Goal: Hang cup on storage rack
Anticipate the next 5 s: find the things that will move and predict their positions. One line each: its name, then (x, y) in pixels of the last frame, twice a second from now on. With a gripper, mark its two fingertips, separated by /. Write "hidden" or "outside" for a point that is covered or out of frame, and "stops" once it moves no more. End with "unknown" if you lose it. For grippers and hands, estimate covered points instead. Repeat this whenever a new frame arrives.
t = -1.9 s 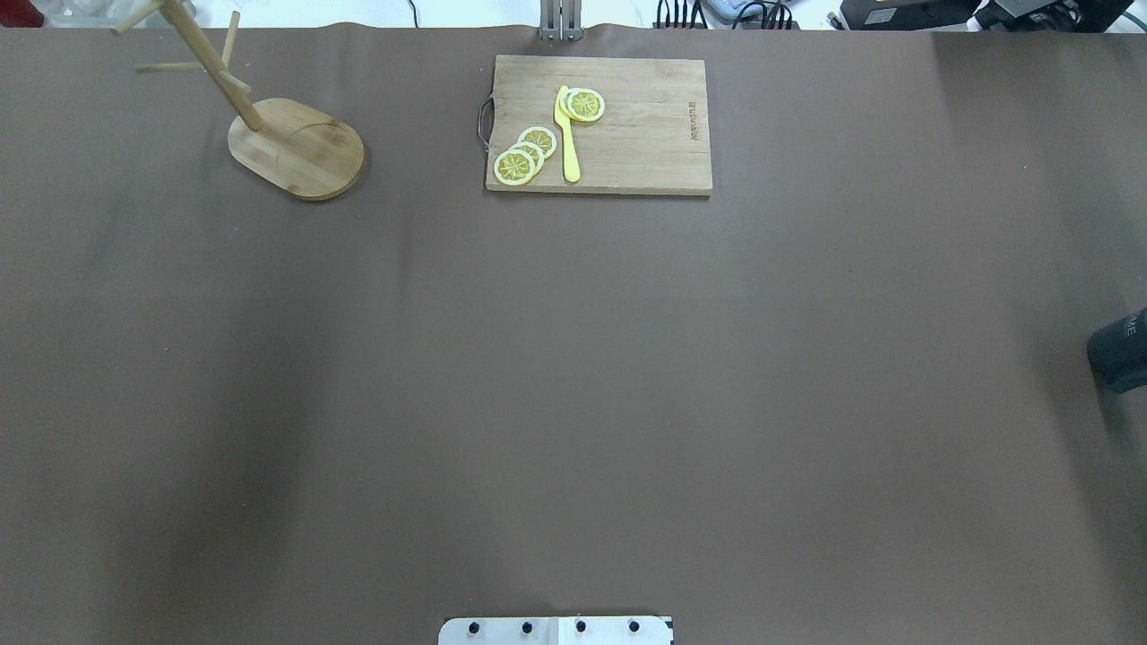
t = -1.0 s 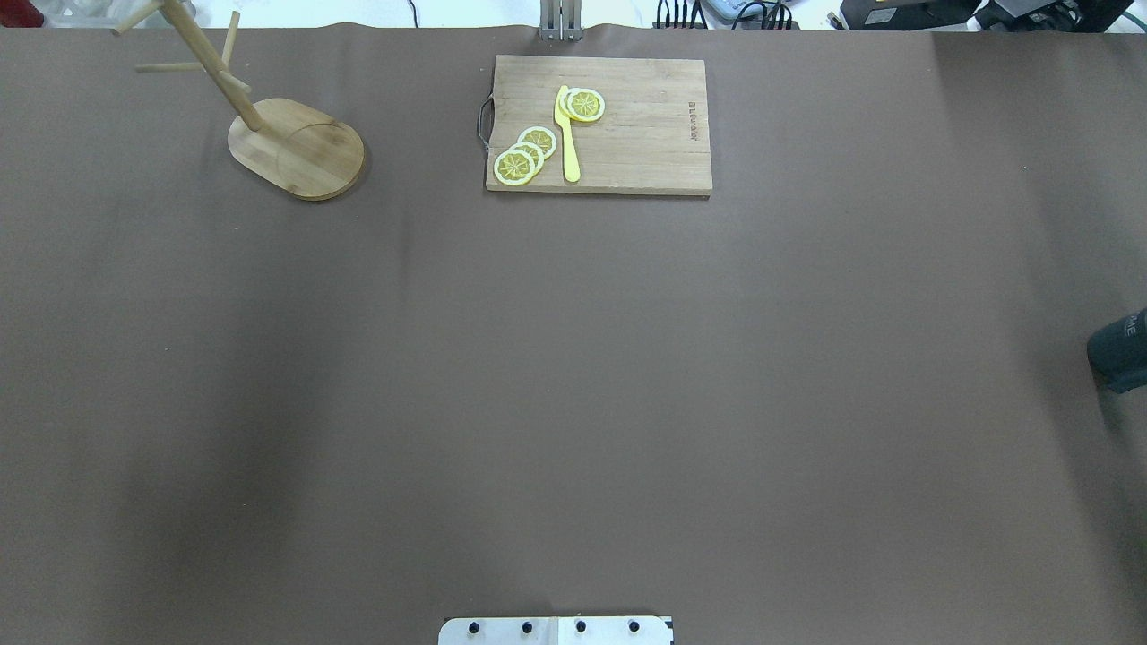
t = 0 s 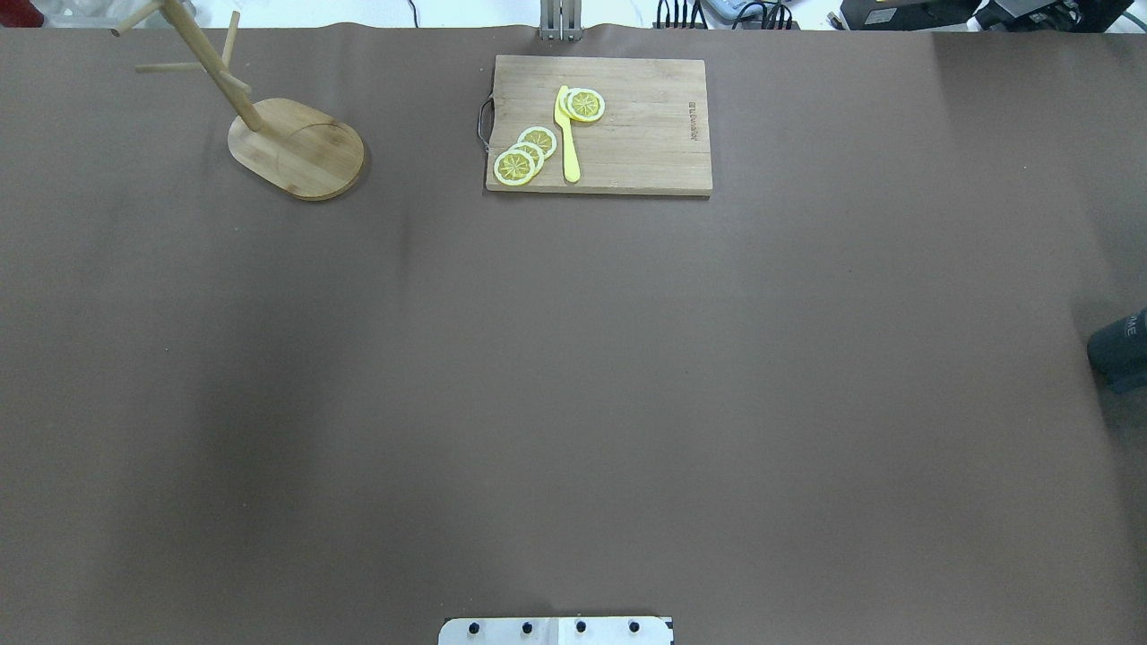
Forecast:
dark blue mug: (1125, 351) (1125, 351) (1125, 351) (1125, 351) (1125, 351) (1125, 351) (1125, 347) (1120, 327) (1089, 282) (964, 256) (758, 251)
robot's right gripper: outside outside outside outside outside outside outside outside (1102, 255)/(1105, 256) (915, 231)/(918, 232) (755, 240)/(758, 242)

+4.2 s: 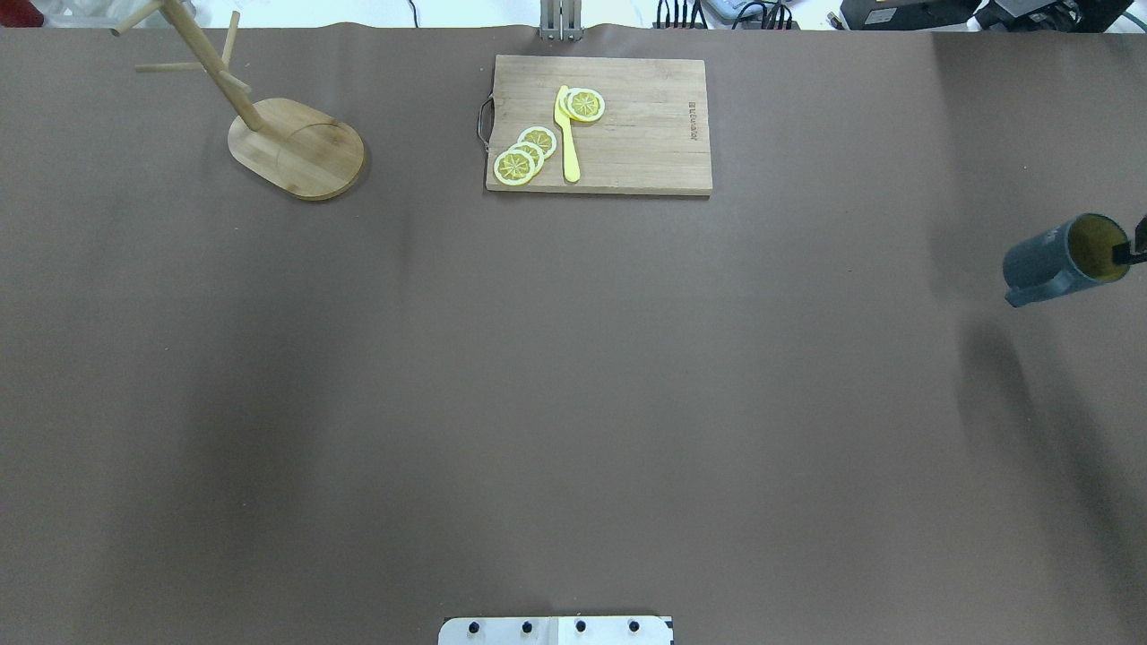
dark blue mug: (1066, 258) (861, 253) (672, 249) hidden hidden hidden hidden hidden (491, 303) stops
robot's left gripper: outside outside outside outside outside outside outside outside outside outside outside/(36, 168)
robot's right gripper: (1014, 245)/(1017, 246) (826, 225)/(829, 227) (695, 261)/(697, 263) (562, 265)/(563, 268) (503, 290)/(503, 293) (491, 313)/(491, 315) (493, 321)/(493, 324) (499, 323)/(500, 328) (507, 256)/(527, 303) (628, 214)/(677, 267) (774, 194)/(843, 223)

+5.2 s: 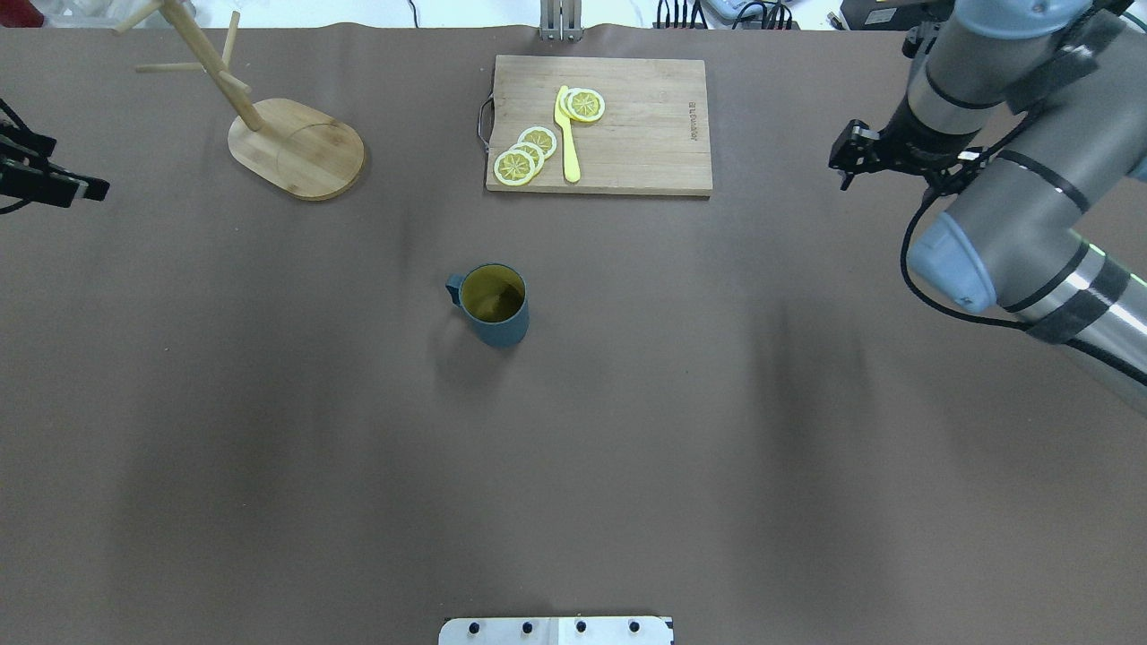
robot's left gripper: (57, 148)/(103, 189) (175, 169)/(216, 215) (290, 188)/(330, 235) (351, 210)/(391, 258) (383, 261)/(428, 300) (392, 284)/(438, 319) (414, 289)/(457, 322) (428, 288)/(462, 315) (433, 289)/(459, 309) (438, 286)/(462, 303) (446, 277)/(469, 293)
robot's right gripper: (845, 186)/(920, 203) (1055, 183)/(1141, 178) outside outside stops

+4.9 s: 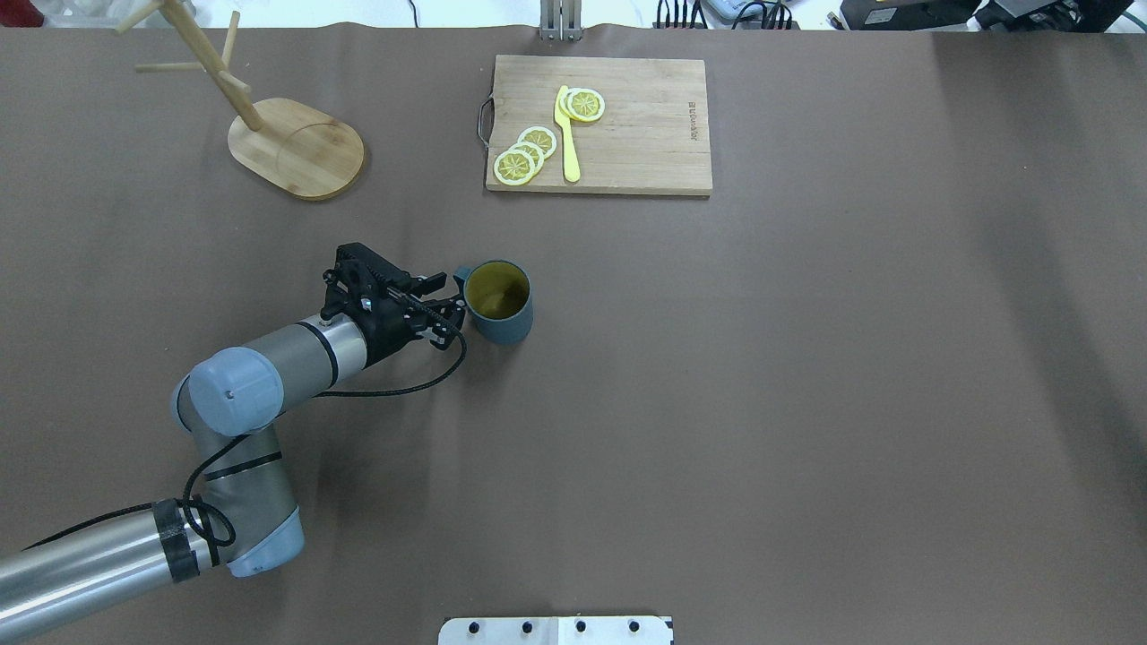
dark blue mug: (496, 301) (492, 297) (498, 293) (500, 292) (494, 281) (506, 268) (508, 243) (468, 172) (399, 71) (341, 12) hidden
robot's left gripper: (446, 279)/(469, 295) (438, 263)/(460, 278) (447, 258)/(469, 273) (456, 263)/(473, 274) (466, 269)/(468, 270) (478, 262)/(480, 263) (489, 264)/(492, 264) (480, 224)/(482, 222) (438, 131)/(437, 127) (393, 56)/(391, 52) (352, 3)/outside

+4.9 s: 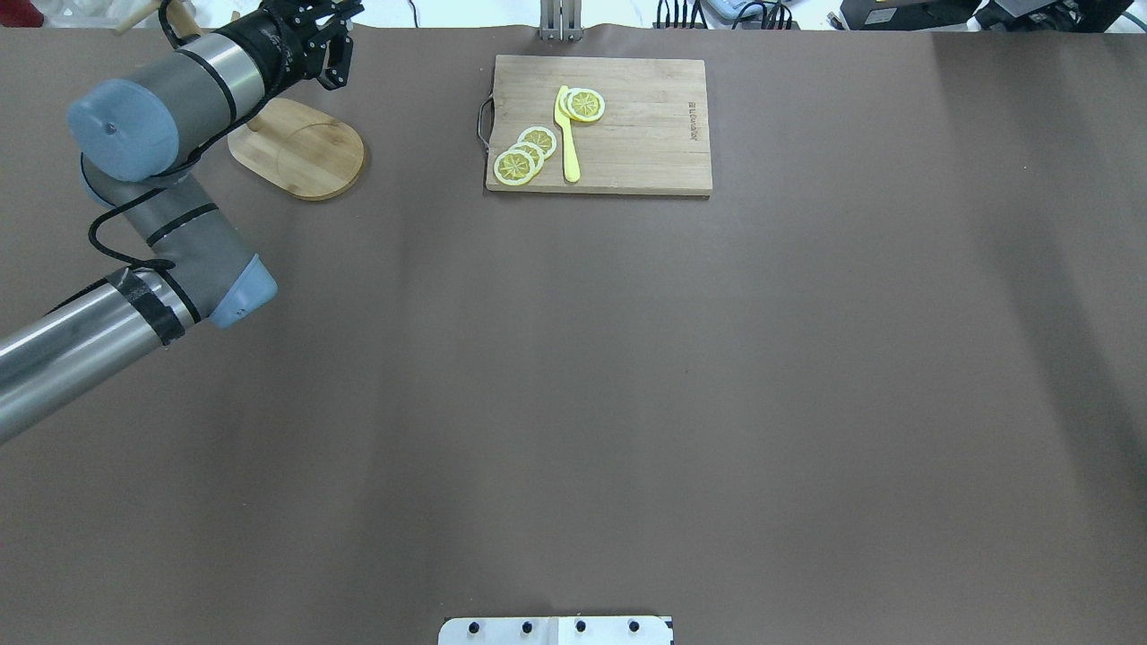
robot's left gripper: (357, 8)/(355, 5) outside outside (304, 11)/(301, 7) (292, 27)/(289, 24) (286, 36)/(284, 33) (286, 41)/(284, 37) (296, 60)/(271, 21) (299, 76)/(255, 8) (289, 73)/outside (273, 110)/(237, 30)

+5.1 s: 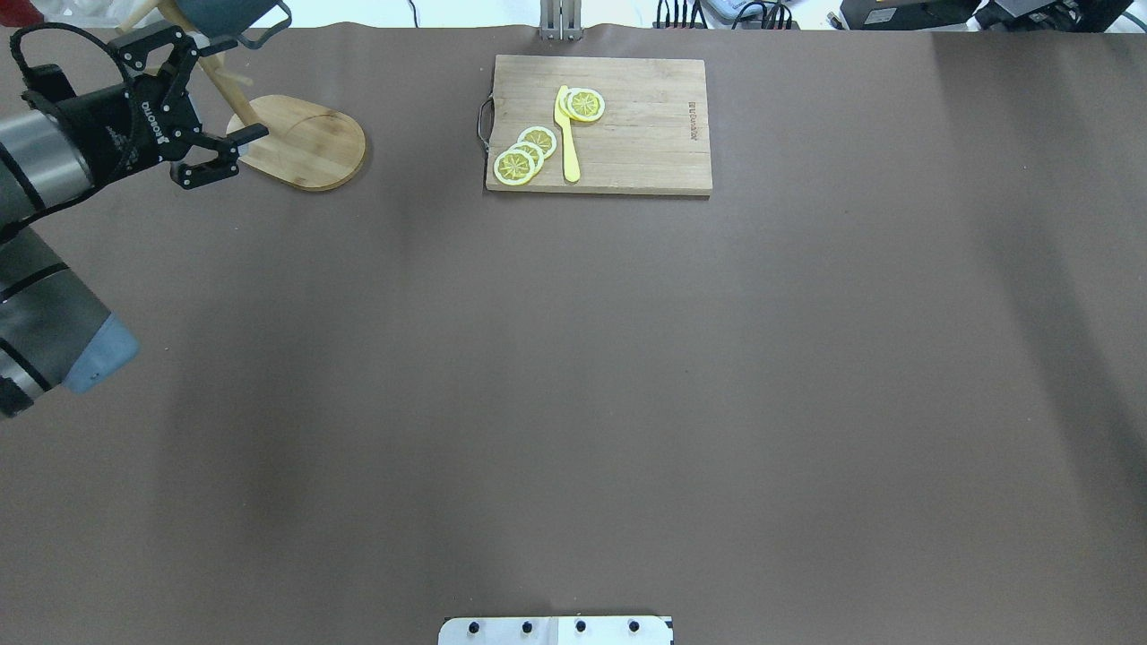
robot's left gripper: (266, 121)/(234, 42) (204, 197)/(211, 155) (151, 204)/(178, 186) (87, 183)/(134, 182) (8, 172)/(72, 192) outside outside outside outside outside outside

